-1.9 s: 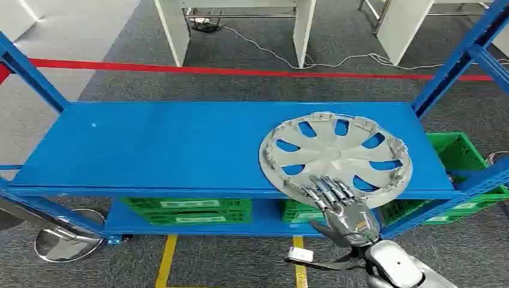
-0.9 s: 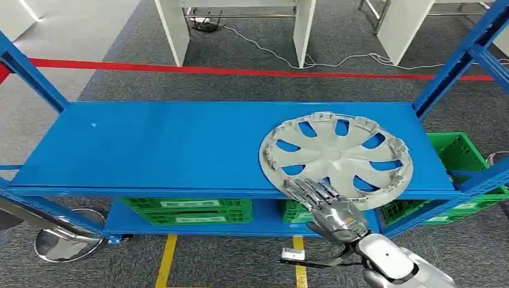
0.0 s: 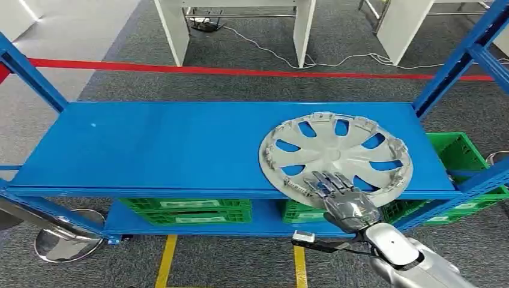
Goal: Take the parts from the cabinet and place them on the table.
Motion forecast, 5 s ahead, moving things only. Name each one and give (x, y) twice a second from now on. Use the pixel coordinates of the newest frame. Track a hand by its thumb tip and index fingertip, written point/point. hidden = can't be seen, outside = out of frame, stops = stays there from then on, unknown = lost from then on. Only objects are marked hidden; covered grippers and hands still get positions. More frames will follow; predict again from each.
gray plastic hubcap: (336, 160) (336, 160) (337, 160) (338, 161) (284, 141) (284, 136) (289, 138) (289, 138) (292, 136) stops
right hand: (324, 215)/(305, 180) (337, 212)/(321, 180) (336, 208)/(324, 183) (336, 204)/(327, 186) (328, 209)/(300, 188) (332, 210)/(304, 191) (336, 208)/(308, 189) (335, 208)/(307, 189) (336, 207)/(308, 188) stops

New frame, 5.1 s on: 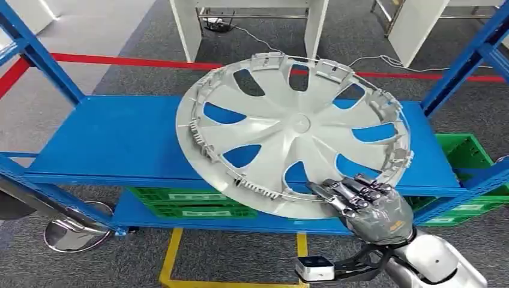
gray plastic hubcap: (294, 136) (300, 134) (308, 139) (312, 144) (315, 148) (320, 149) (325, 150) (326, 152) (327, 154) stops
right hand: (336, 204)/(309, 185) (340, 204)/(312, 183) (344, 204)/(316, 184) (346, 208)/(319, 187) (348, 213)/(320, 192) (349, 215)/(322, 194) (352, 217)/(324, 195) (353, 220)/(326, 198) (353, 222)/(326, 199) stops

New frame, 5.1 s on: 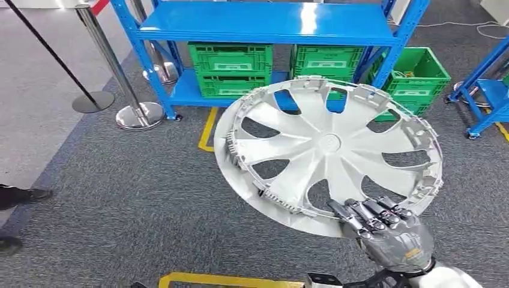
gray plastic hubcap: (328, 156) (329, 157) (328, 154) (327, 153) (328, 155) (329, 154) (331, 154) (334, 154) (337, 155) stops
right hand: (355, 224)/(328, 201) (356, 224)/(329, 201) (355, 222)/(328, 200) (354, 221)/(327, 199) (355, 222)/(328, 200) (357, 221)/(330, 199) (359, 220)/(333, 198) (362, 219)/(338, 196) stops

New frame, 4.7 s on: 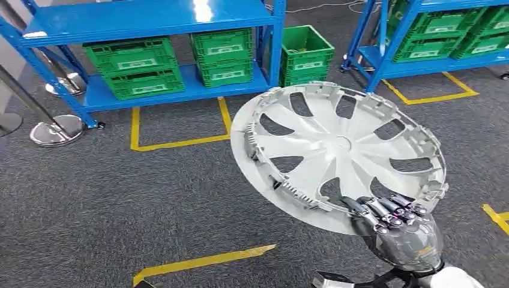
gray plastic hubcap: (339, 158) (340, 154) (345, 149) (351, 144) stops
right hand: (365, 222)/(341, 198) (363, 220)/(339, 197) (365, 218)/(342, 195) (368, 216)/(344, 193) stops

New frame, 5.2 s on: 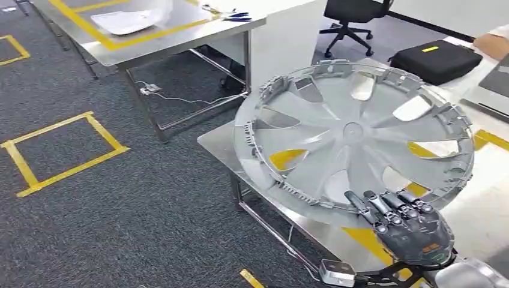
gray plastic hubcap: (354, 144) (355, 142) (349, 147) (350, 148) (348, 149) (345, 150) (339, 151) (338, 153) (334, 157) (336, 183) (336, 189)
right hand: (370, 216)/(346, 193) (371, 213)/(348, 189) (368, 217)/(344, 193) (368, 217)/(344, 194) (369, 219)/(345, 195) (368, 220)/(344, 196) (362, 220)/(338, 197) (361, 220)/(337, 197) (360, 218)/(335, 194) (360, 231)/(336, 208) (360, 235)/(334, 213)

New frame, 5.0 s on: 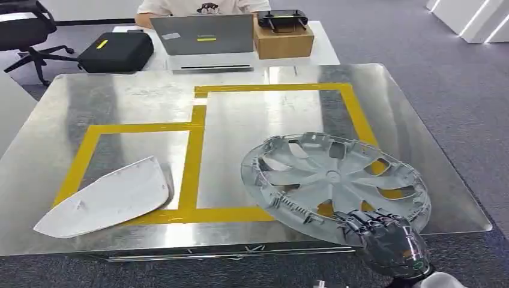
gray plastic hubcap: (336, 189) (343, 192) (366, 185) (347, 178) (328, 171) (316, 184) (303, 197) (303, 197) (303, 197) (309, 197) (288, 185)
right hand: (360, 235)/(334, 213) (363, 235)/(339, 214) (375, 225)/(357, 204) (362, 222)/(342, 202) (350, 220)/(327, 200) (332, 233)/(325, 194) (315, 246)/(323, 188) (329, 242)/(354, 181) (327, 245)/(351, 185) stops

